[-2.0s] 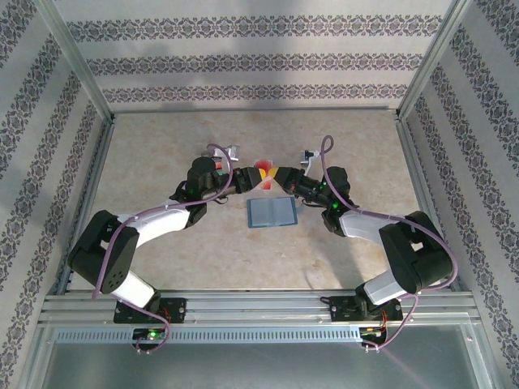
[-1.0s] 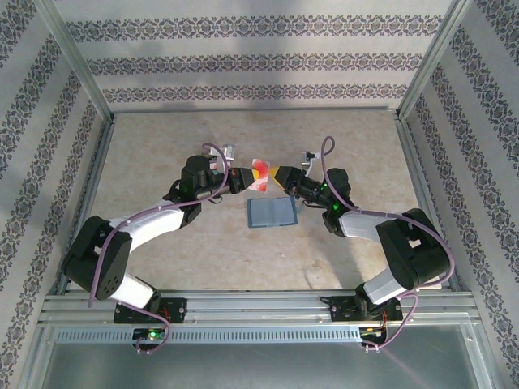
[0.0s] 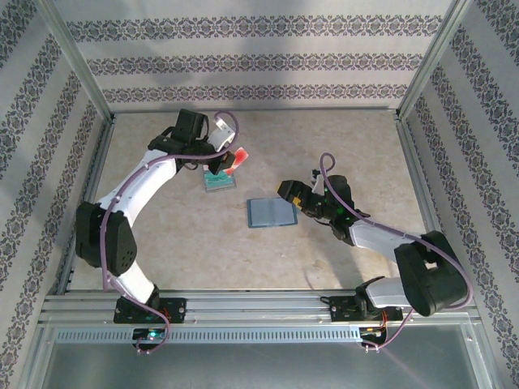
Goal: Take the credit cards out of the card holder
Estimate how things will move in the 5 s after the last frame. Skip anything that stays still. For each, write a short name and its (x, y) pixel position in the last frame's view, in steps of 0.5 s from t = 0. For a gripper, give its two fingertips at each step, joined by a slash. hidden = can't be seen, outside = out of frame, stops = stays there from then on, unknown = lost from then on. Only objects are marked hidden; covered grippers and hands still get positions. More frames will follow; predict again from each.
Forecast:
red and white card: (236, 160) (232, 165) (217, 162) stops
robot's left gripper: (236, 156)/(236, 156) (234, 162)/(234, 162) (214, 156)/(214, 156) (214, 161)/(214, 161) (217, 159)/(217, 159) (219, 161)/(219, 161) (221, 157)/(222, 162) (215, 133)/(220, 146) (184, 129)/(211, 146) (171, 154)/(199, 153) (171, 181)/(196, 175)
robot's right gripper: (278, 187)/(292, 197) (289, 192)/(308, 202) (293, 194)/(314, 204) (294, 192)/(315, 202) (295, 190)/(316, 200) (296, 190)/(316, 200) (296, 190)/(317, 200) (286, 195)/(310, 200) (275, 199)/(297, 200) (266, 203)/(288, 201) (256, 209)/(275, 204)

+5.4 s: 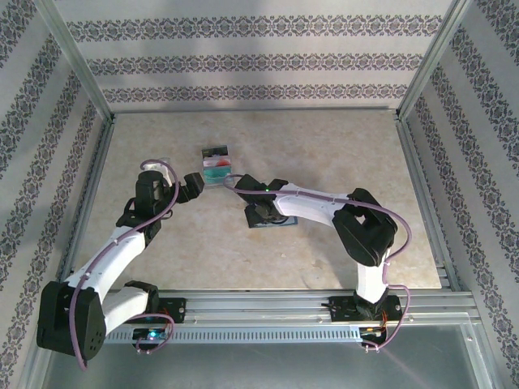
robot's left gripper: (174, 180)/(198, 173) (176, 180)/(200, 173) (177, 180)/(201, 174) (177, 179)/(201, 173) (176, 174)/(200, 169) (182, 171)/(207, 167) (207, 173)/(233, 174) (227, 184)/(250, 192) (240, 199)/(258, 207) (231, 201)/(254, 207) (231, 196)/(253, 202)
robot's right gripper: (255, 218)/(275, 212) (251, 218)/(270, 212) (253, 218)/(268, 214) (258, 215)/(265, 213) (267, 211)/(276, 209) (283, 212)/(293, 211) (302, 207)/(312, 206) (304, 201)/(315, 201) (278, 204)/(287, 205) (266, 209)/(273, 210) (267, 211)/(274, 212)

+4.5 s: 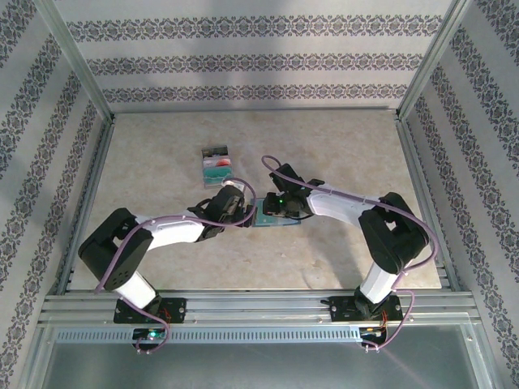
teal card: (264, 211) (264, 211) (264, 211) (264, 211) (264, 211) (264, 209) (264, 209) (266, 209) (269, 208) (272, 207) (280, 207)
robot's right gripper: (266, 209)/(273, 210) (266, 211)/(274, 211) (268, 212)/(275, 213) (267, 210)/(273, 212) (265, 209)/(271, 211) (264, 204)/(269, 207) (267, 205)/(270, 207) (269, 204)/(272, 206) (274, 204)/(275, 206) (277, 204)/(278, 204) (284, 205)/(284, 205)

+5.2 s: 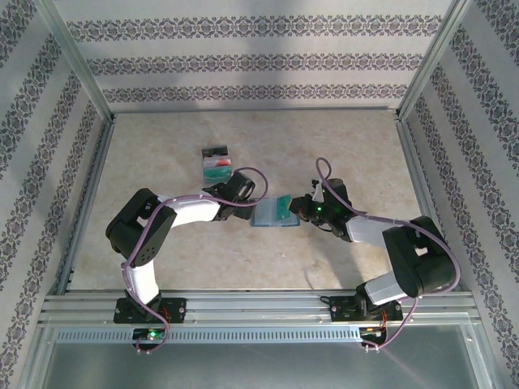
teal card: (283, 207) (291, 204) (285, 200) (277, 189) (269, 176) (260, 171) (252, 171) (244, 172) (231, 170) (218, 170) (218, 171)
robot's left gripper: (229, 196)/(250, 203) (227, 185)/(250, 194) (238, 169)/(258, 182) (245, 177)/(258, 183) (264, 174)/(269, 178) (266, 175)/(266, 175) (258, 180)/(258, 180) (245, 181)/(245, 181) (228, 164)/(228, 164) (218, 163)/(218, 163) (215, 166)/(215, 166)
robot's right gripper: (289, 205)/(289, 205) (296, 202)/(296, 202) (290, 199)/(290, 199) (285, 183)/(285, 183) (276, 172)/(276, 172) (272, 173)/(273, 172) (282, 183)/(287, 181) (288, 189)/(301, 186) (293, 191)/(312, 193) (301, 191)/(323, 196) (305, 193)/(328, 199)

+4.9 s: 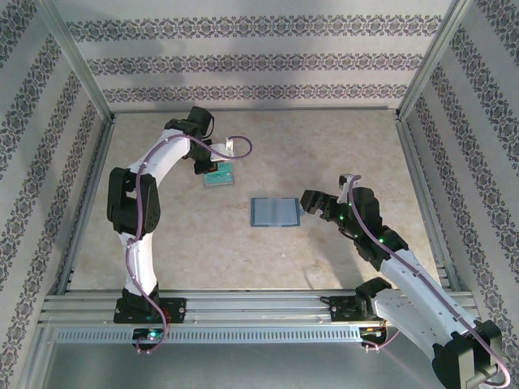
robot's left gripper: (216, 166)/(216, 166) (213, 169)/(213, 170) (213, 171)/(213, 171) (216, 170)/(216, 170) (216, 167)/(216, 171) (220, 162)/(221, 173) (208, 143)/(221, 170) (185, 145)/(212, 160) (163, 159)/(193, 160) (161, 179)/(190, 175) (156, 175)/(185, 168)
robot's right gripper: (305, 192)/(328, 198) (307, 193)/(330, 199) (307, 193)/(330, 199) (307, 193)/(330, 199) (307, 193)/(330, 198) (309, 192)/(334, 200) (286, 191)/(315, 192) (266, 198)/(294, 195) (250, 210)/(274, 204) (249, 209)/(269, 203) (257, 215)/(274, 211)

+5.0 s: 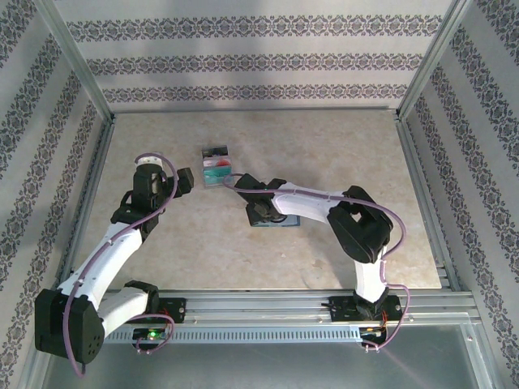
robot's right gripper: (257, 215)/(274, 211) (257, 215)/(273, 212) (267, 213)/(274, 211) (281, 208)/(291, 206) (294, 204)/(304, 203) (263, 210)/(272, 207) (256, 215)/(267, 212) (260, 213)/(267, 212) (269, 208)/(275, 207) (259, 204)/(272, 202) (258, 214)/(275, 211)

